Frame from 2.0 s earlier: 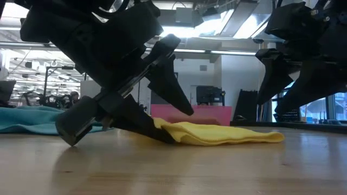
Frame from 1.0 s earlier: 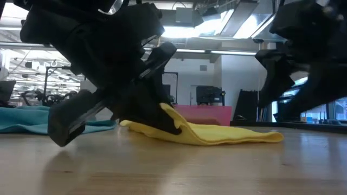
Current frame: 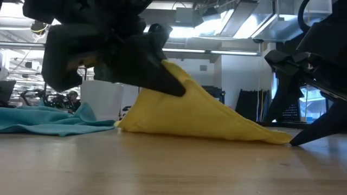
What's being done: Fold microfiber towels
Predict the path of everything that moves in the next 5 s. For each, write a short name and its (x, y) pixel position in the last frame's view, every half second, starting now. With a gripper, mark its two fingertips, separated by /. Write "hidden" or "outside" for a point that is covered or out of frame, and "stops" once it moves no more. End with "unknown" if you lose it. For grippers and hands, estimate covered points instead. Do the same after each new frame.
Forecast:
yellow microfiber towel: (194, 113) (192, 109) (191, 106) (189, 104) (192, 104) (199, 104) (203, 110) (205, 117) (203, 119) (189, 111) (191, 114)
robot's left gripper: (182, 92)/(182, 92) (189, 79)/(189, 79) (187, 65)/(187, 65) (185, 66)/(185, 66) (178, 74)/(178, 74) (175, 78)/(175, 78) (172, 92)/(172, 92) (117, 103)/(117, 103) (143, 98)/(143, 98) (156, 82)/(156, 82) (166, 87)/(166, 87)
robot's right gripper: (293, 147)/(266, 125) (291, 145)/(265, 124) (286, 145)/(260, 123) (268, 143)/(252, 125) (260, 132)/(258, 130) (272, 99)/(272, 98) (299, 97)/(299, 97) (294, 141)/(294, 140) (278, 112)/(277, 112) (238, 96)/(238, 96) (243, 112)/(243, 112)

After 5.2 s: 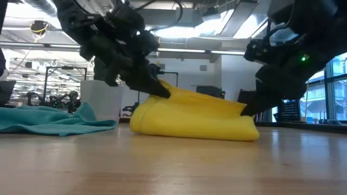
yellow microfiber towel: (192, 116) (192, 120) (191, 127) (191, 127) (191, 127) (192, 127) (193, 127) (199, 128) (205, 128) (210, 128) (208, 127)
robot's left gripper: (169, 97)/(169, 97) (172, 106)/(172, 106) (171, 104)/(170, 106) (178, 87)/(177, 87) (185, 85)/(185, 85) (168, 108)/(168, 110) (167, 109)/(167, 110) (164, 107)/(165, 109) (176, 97)/(176, 99) (178, 124)/(178, 127) (171, 128)/(170, 132)
robot's right gripper: (243, 117)/(243, 117) (237, 121)/(237, 121) (232, 118)/(234, 117) (232, 100)/(237, 99) (214, 86)/(218, 86) (225, 102)/(223, 105) (237, 138)/(236, 139) (259, 143)/(258, 144) (251, 130)/(250, 131) (258, 135)/(257, 136) (260, 138)/(260, 138)

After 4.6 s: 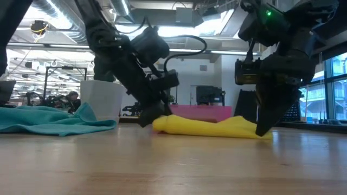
yellow microfiber towel: (211, 128) (208, 127) (207, 127) (204, 127) (202, 127) (205, 129) (205, 129) (205, 129) (205, 129) (204, 129) (201, 128)
robot's left gripper: (174, 127)/(174, 130) (167, 121)/(166, 124) (165, 94)/(164, 97) (162, 110)/(162, 111) (150, 131)/(150, 131) (148, 132)/(147, 133) (156, 97)/(153, 100) (167, 98)/(160, 103) (168, 99)/(161, 104) (174, 93)/(168, 98) (174, 93)/(168, 98)
robot's right gripper: (262, 137)/(261, 138) (266, 140)/(266, 140) (255, 126)/(254, 125) (268, 128)/(267, 128) (262, 135)/(261, 134) (243, 126)/(243, 125) (262, 122)/(261, 122) (260, 121)/(247, 114) (256, 141)/(236, 120) (246, 137)/(234, 123) (235, 128)/(234, 127)

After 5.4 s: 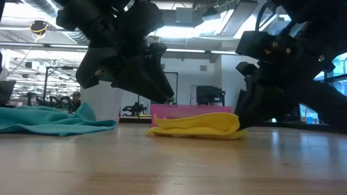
yellow microfiber towel: (198, 127) (211, 119) (214, 116) (212, 116) (215, 118) (218, 121) (221, 124) (223, 128) (224, 129) (223, 130) (218, 125)
robot's left gripper: (171, 96)/(164, 101) (169, 95)/(161, 102) (168, 112)/(155, 125) (169, 117)/(157, 133) (183, 117)/(169, 137) (185, 127)/(170, 147) (179, 138)/(173, 145) (177, 140)/(177, 140) (181, 136)/(181, 136) (181, 136)/(181, 136) (169, 127)/(169, 127)
robot's right gripper: (236, 128)/(235, 127) (248, 104)/(248, 104) (243, 102)/(243, 102) (244, 104)/(244, 104) (245, 106)/(245, 106) (248, 112)/(248, 112) (255, 118)/(255, 118) (280, 124)/(267, 122) (286, 140)/(262, 123) (265, 142)/(255, 132) (266, 133)/(265, 132)

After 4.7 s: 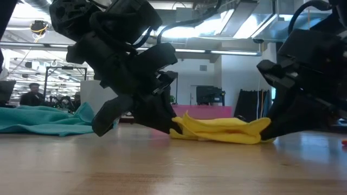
yellow microfiber towel: (222, 130) (213, 123) (206, 121) (205, 123) (201, 121) (201, 123) (204, 104) (197, 96) (192, 89) (179, 115) (173, 121)
robot's left gripper: (179, 137)/(179, 137) (163, 122)/(163, 122) (142, 136)/(137, 140) (160, 126)/(143, 142) (164, 132)/(146, 152) (151, 148)/(149, 151) (148, 109)/(148, 109) (153, 80)/(153, 80) (137, 63)/(137, 63) (142, 102)/(142, 102) (144, 120)/(144, 120)
robot's right gripper: (262, 139)/(261, 138) (264, 119)/(263, 118) (254, 120)/(254, 120) (249, 116)/(248, 115) (238, 115)/(238, 115) (240, 116)/(240, 116) (259, 98)/(259, 98) (244, 64)/(244, 64) (252, 57)/(251, 57) (220, 92)/(220, 92) (209, 110)/(209, 111)

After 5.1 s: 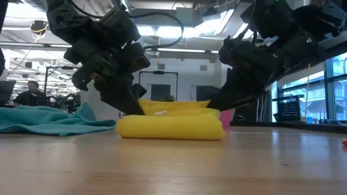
robot's left gripper: (145, 121)/(144, 121) (155, 111)/(153, 111) (160, 79)/(157, 77) (170, 96)/(167, 96) (165, 128)/(164, 130) (154, 106)/(154, 108) (143, 103)/(135, 107) (148, 110)/(135, 122) (155, 122)/(145, 141) (149, 129)/(148, 131) (149, 127)/(149, 127)
robot's right gripper: (208, 110)/(209, 111) (206, 108)/(208, 111) (209, 74)/(211, 79) (198, 104)/(197, 105) (196, 131)/(197, 131) (194, 130)/(194, 130) (193, 130)/(194, 131) (193, 130)/(194, 131) (193, 130)/(194, 131) (193, 129)/(193, 130) (188, 95)/(188, 96)

